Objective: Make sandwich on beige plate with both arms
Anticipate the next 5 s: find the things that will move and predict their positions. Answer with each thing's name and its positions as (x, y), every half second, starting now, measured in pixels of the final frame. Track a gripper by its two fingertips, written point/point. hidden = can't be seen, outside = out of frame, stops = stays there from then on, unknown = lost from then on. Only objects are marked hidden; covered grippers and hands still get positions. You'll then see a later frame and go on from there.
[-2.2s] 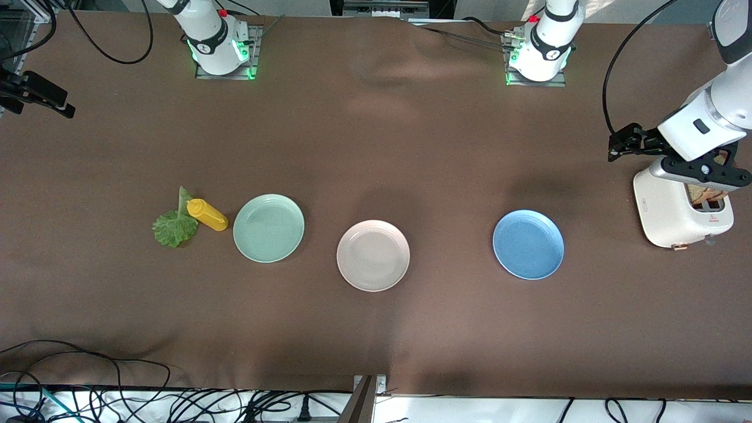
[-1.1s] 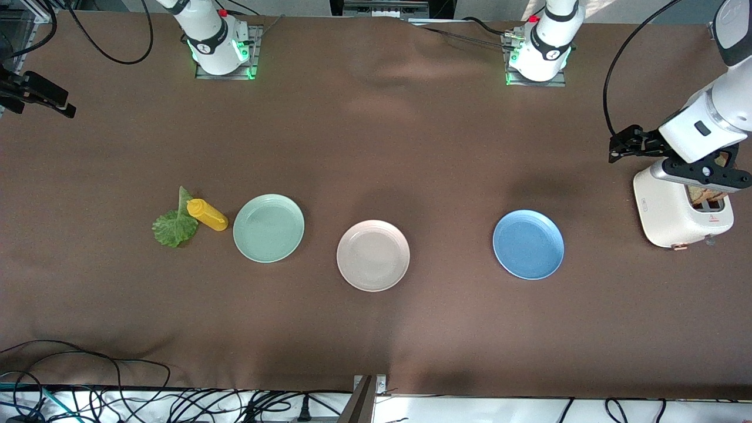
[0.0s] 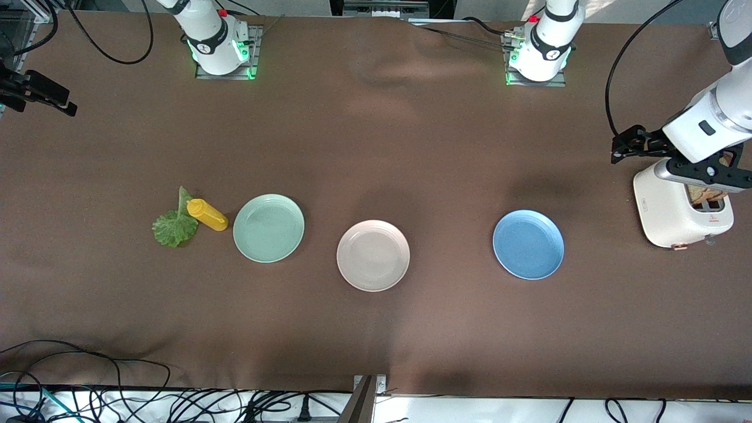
robot's left gripper: (614, 159)/(660, 168) (614, 160)/(659, 169) (613, 161)/(658, 170) (613, 162)/(658, 171) (613, 163)/(658, 172) (613, 163)/(658, 172) (610, 166)/(655, 175) (610, 166)/(655, 175) (636, 174)/(681, 178) (660, 177)/(703, 178) (688, 179)/(728, 181)

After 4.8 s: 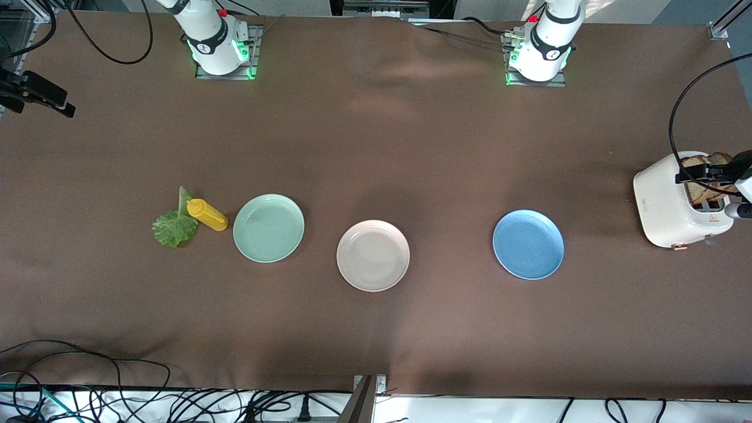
bread slice: (700, 184) (700, 184) (700, 184) (700, 184) (700, 184) (700, 184) (703, 180) (709, 179) (638, 198) (555, 232) (491, 258)
robot's left gripper: (679, 179)/(720, 181) (691, 183)/(728, 184) (687, 184)/(723, 185) (687, 180)/(719, 180) (687, 181)/(710, 181) (695, 180)/(701, 180) (706, 175)/(711, 175) (726, 170)/(731, 170) (650, 193)/(653, 194) (571, 229)/(573, 229) (503, 255)/(504, 255)

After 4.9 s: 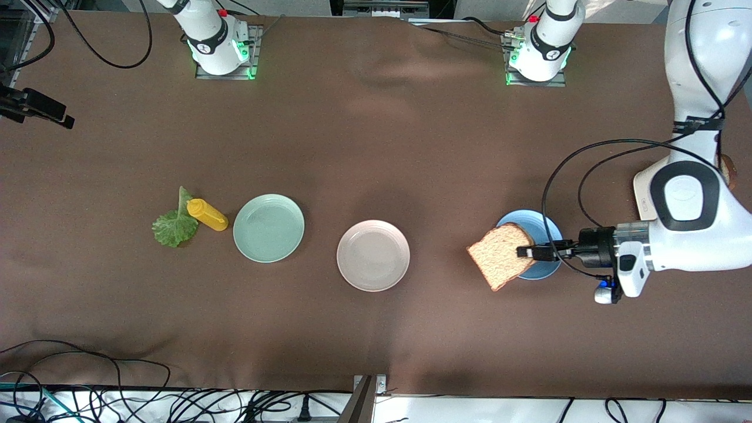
bread slice: (502, 256) (445, 264) (409, 261) (381, 259) (373, 260) (377, 259) (384, 259) stops
robot's left gripper: (516, 252)/(518, 251) (457, 259)/(459, 259) (411, 258)/(413, 257) (390, 254)/(392, 253) (376, 254)/(378, 253) (383, 265)/(392, 258) (404, 275)/(418, 262) (442, 279)/(458, 267) (515, 262)/(539, 257) (555, 245)/(588, 245) (590, 213)/(631, 212)
robot's right gripper: (25, 118)/(70, 124) (27, 120)/(72, 126) (28, 121)/(73, 127) (28, 121)/(73, 127) (28, 121)/(73, 127) (28, 121)/(73, 127) (28, 121)/(73, 127) (37, 129)/(81, 135) (56, 158)/(98, 163) (72, 176)/(112, 180) (105, 202)/(141, 206)

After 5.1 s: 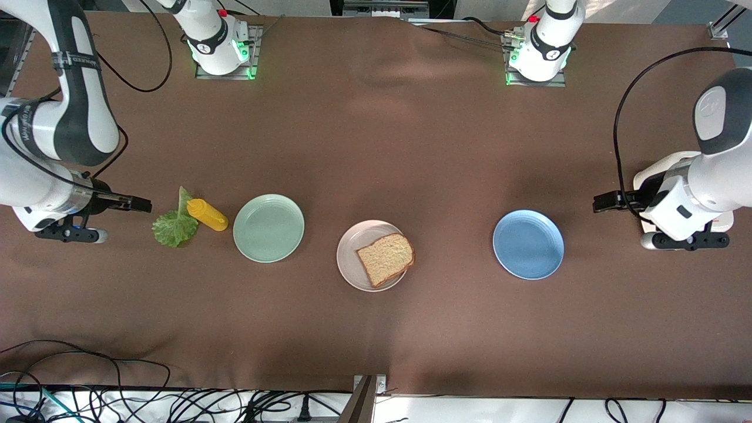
green lettuce leaf: (176, 223) (176, 223) (176, 223) (176, 224) (175, 225) (162, 226) (169, 223) (193, 216) (218, 210) (258, 207) (288, 220)
robot's left gripper: (596, 206)/(637, 205) (608, 178)/(649, 176) (603, 167)/(649, 166) (599, 164)/(644, 164) (608, 160)/(652, 158) (608, 156)/(653, 154) (605, 150)/(648, 148) (605, 150)/(649, 148) (611, 150)/(654, 147) (618, 150)/(660, 146) (623, 149)/(666, 146)
robot's right gripper: (112, 206)/(148, 209) (140, 209)/(172, 212) (154, 208)/(184, 211) (161, 209)/(190, 212) (176, 211)/(183, 212) (168, 212)/(170, 212) (131, 208)/(133, 209) (164, 196)/(167, 196) (209, 186)/(211, 186) (255, 188)/(258, 187) (283, 200)/(285, 199)

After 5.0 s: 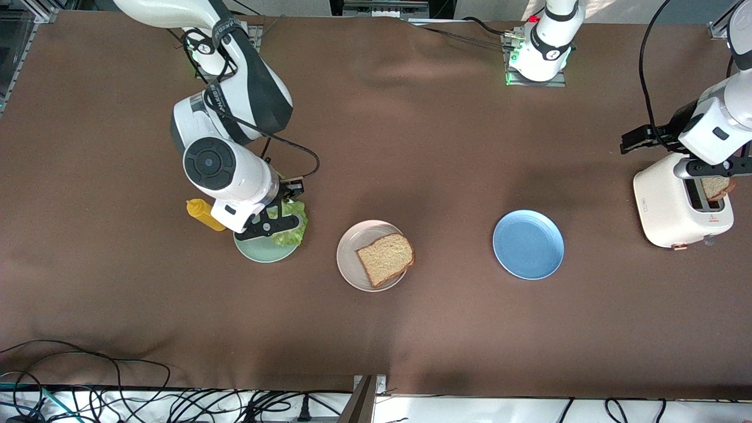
green lettuce leaf: (288, 220) (332, 245) (366, 251) (374, 252) stops
robot's right gripper: (283, 200)/(285, 199) (328, 226)/(331, 225) (367, 236)/(369, 235) (368, 237)/(370, 236) (363, 243)/(380, 236) (351, 244)/(383, 231) (304, 219)/(341, 207) (222, 181)/(263, 173) (158, 172)/(195, 162) (115, 188)/(146, 170) (137, 210)/(155, 184)

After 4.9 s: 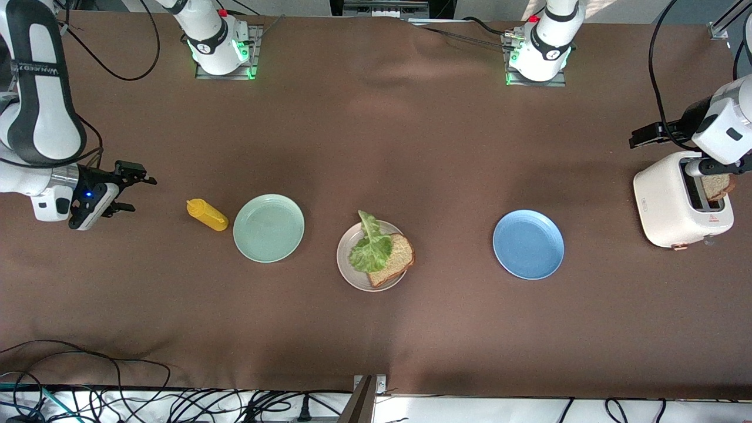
yellow mustard bottle: (207, 214) (207, 214) (207, 214) (207, 214) (206, 214) (203, 216) (202, 219) (221, 222) hidden hidden (293, 223)
robot's right gripper: (132, 207)/(153, 182) (154, 221)/(167, 193) (176, 226)/(185, 196) (200, 226)/(206, 195) (209, 226)/(213, 198) (212, 219)/(213, 212) (208, 225)/(209, 219) (222, 223)/(223, 221) (261, 220)/(262, 217) (270, 224)/(271, 222) (291, 230)/(291, 228)

